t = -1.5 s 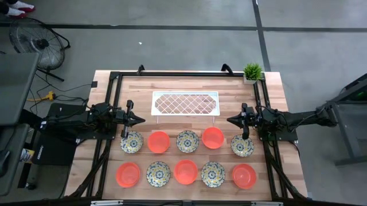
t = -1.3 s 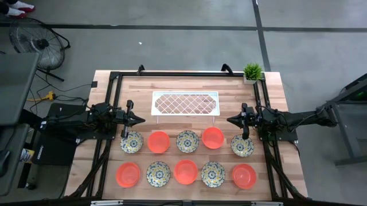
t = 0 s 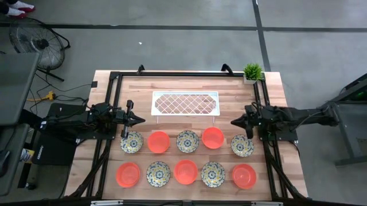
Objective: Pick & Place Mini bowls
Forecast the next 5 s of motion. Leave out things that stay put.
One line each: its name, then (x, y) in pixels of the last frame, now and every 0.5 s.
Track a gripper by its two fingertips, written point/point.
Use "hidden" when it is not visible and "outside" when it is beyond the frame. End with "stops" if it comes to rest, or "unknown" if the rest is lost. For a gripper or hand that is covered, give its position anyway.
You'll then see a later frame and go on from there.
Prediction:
blue and yellow patterned bowl: (243, 146) (243, 146) (243, 146) (243, 146) (243, 146) (243, 146) (243, 146) (242, 147) (240, 147) (237, 146) (231, 139)
robot's right gripper: (231, 123)/(231, 123) (241, 129)/(241, 129) (241, 138)/(241, 138) (241, 136)/(241, 134) (242, 138)/(242, 132) (240, 137)/(241, 132) (239, 137)/(239, 133) (238, 139)/(238, 137) (237, 139)/(237, 139) (240, 138)/(240, 138) (235, 130)/(235, 130)

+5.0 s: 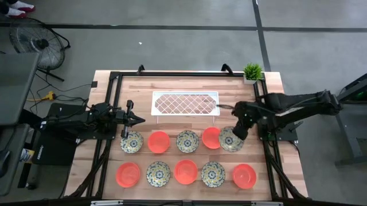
blue and yellow patterned bowl: (231, 139) (219, 120) (209, 105) (204, 101) stops
robot's right gripper: (235, 130)/(235, 130) (223, 111)/(223, 111) (214, 97)/(214, 97) (212, 96)/(212, 96) (211, 95)/(211, 95) (209, 94)/(209, 94) (209, 96)/(209, 96) (209, 95)/(210, 95) (209, 94)/(211, 92) (221, 99)/(223, 94) (237, 119)/(236, 114)

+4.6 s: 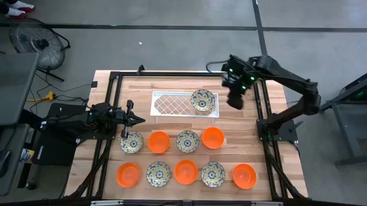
robot's right gripper: (227, 103)/(228, 99) (239, 123)/(237, 118) (244, 136)/(242, 130) (230, 140)/(228, 135) (233, 151)/(234, 147) (245, 164)/(246, 160) (249, 163)/(251, 159) (247, 167)/(249, 163) (247, 168)/(248, 164) stops

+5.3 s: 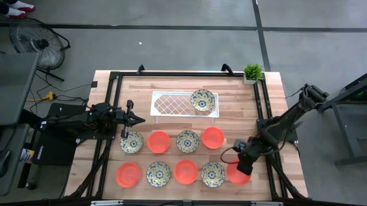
red plastic bowl: (239, 172) (223, 150) (210, 140) (212, 141) (210, 138) (208, 136) (206, 133) (205, 134) (201, 135) (198, 140) (197, 142)
robot's left gripper: (145, 122)/(145, 122) (145, 122)/(145, 122) (145, 122)/(145, 122) (145, 122)/(145, 122) (146, 117)/(146, 117) (146, 117)/(146, 117) (146, 115)/(146, 116) (143, 107)/(143, 112) (151, 108)/(151, 114) (160, 124)/(158, 129) (166, 133)/(162, 135)
robot's right gripper: (243, 162)/(243, 162) (228, 139)/(228, 139) (216, 130)/(216, 130) (217, 131)/(217, 131) (217, 130)/(217, 130) (216, 128)/(216, 128) (215, 126)/(215, 126) (210, 124)/(210, 124) (209, 127)/(209, 127) (206, 135)/(206, 135) (206, 138)/(206, 138)

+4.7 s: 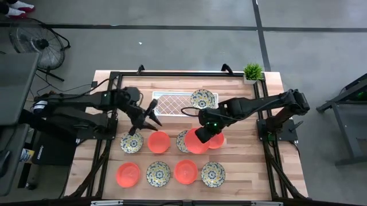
red plastic bowl: (197, 141) (196, 142) (198, 141) (199, 140) (200, 139) (200, 135) (202, 137) (207, 143) (206, 146) (207, 145) (207, 142)
robot's left gripper: (162, 126)/(158, 130) (171, 138)/(167, 138) (184, 138)/(180, 137) (185, 137)/(182, 136) (184, 137)/(180, 135) (184, 137)/(180, 139) (182, 135)/(180, 140) (189, 146)/(185, 147) (194, 140)/(190, 140) (193, 143)/(190, 141) (194, 140)/(190, 138)
robot's right gripper: (206, 135)/(206, 135) (206, 138)/(206, 138) (205, 137)/(205, 137) (208, 135)/(208, 135) (208, 132)/(208, 132) (209, 129)/(209, 129) (212, 128)/(212, 128) (214, 134)/(214, 134) (213, 138)/(213, 138) (213, 137)/(213, 137) (214, 135)/(214, 135)

